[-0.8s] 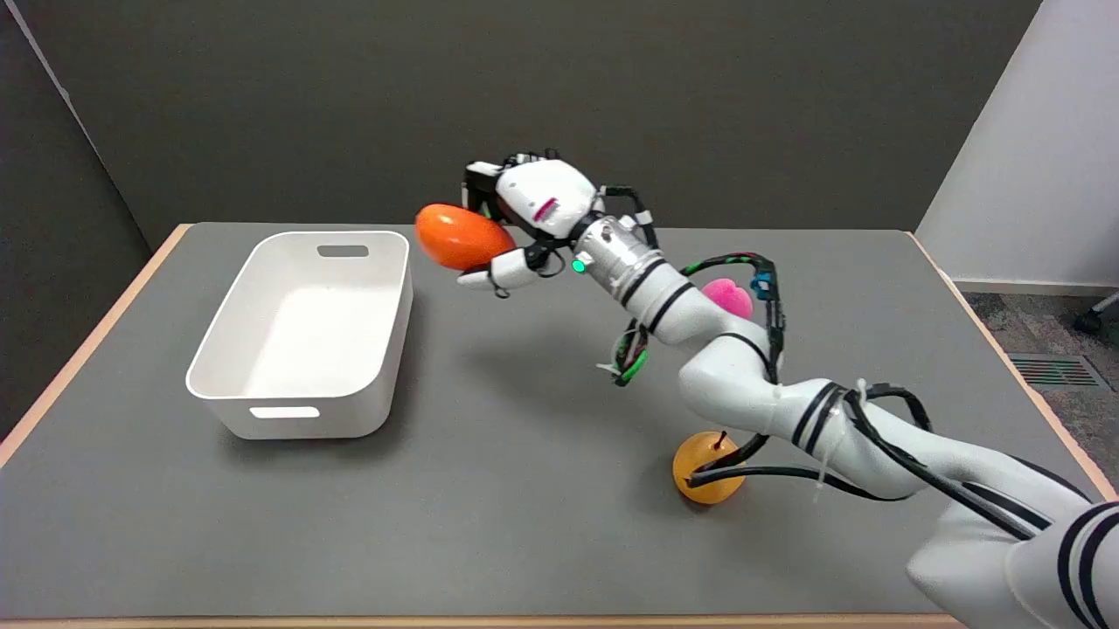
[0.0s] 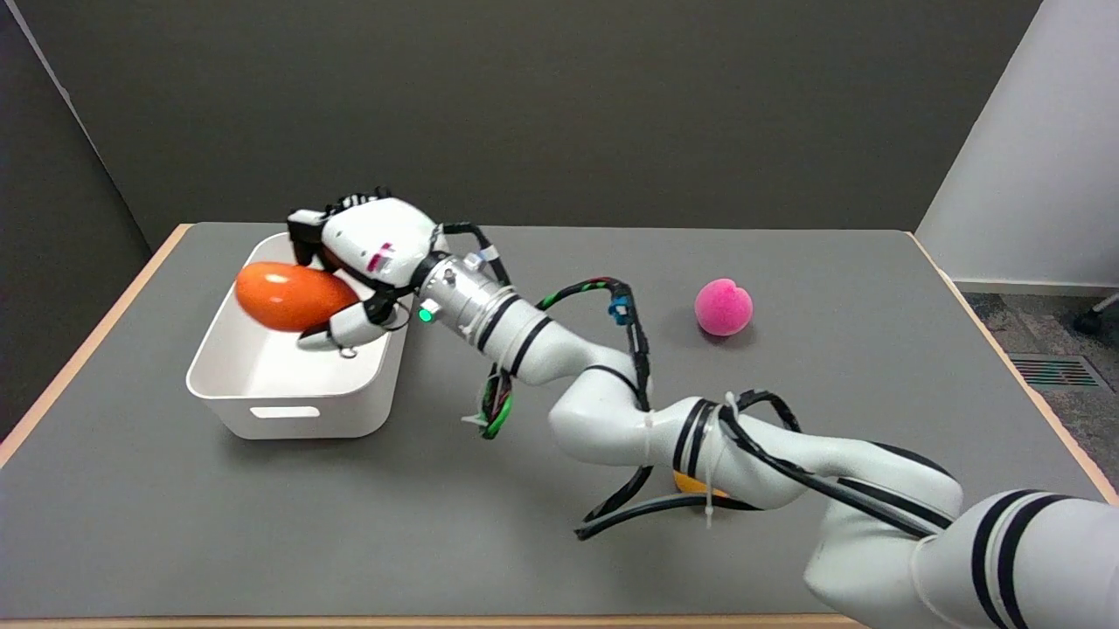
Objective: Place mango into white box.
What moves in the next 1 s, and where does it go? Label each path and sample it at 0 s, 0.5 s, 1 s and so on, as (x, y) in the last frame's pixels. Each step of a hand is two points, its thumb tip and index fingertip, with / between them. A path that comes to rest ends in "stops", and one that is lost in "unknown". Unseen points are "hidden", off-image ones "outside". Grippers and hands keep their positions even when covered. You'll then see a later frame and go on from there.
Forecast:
orange mango: (296, 297) (273, 376) (282, 327)
white five-fingered robot hand: (299, 342)/(302, 264) (255, 332)/(250, 231) (355, 267)/(358, 187)

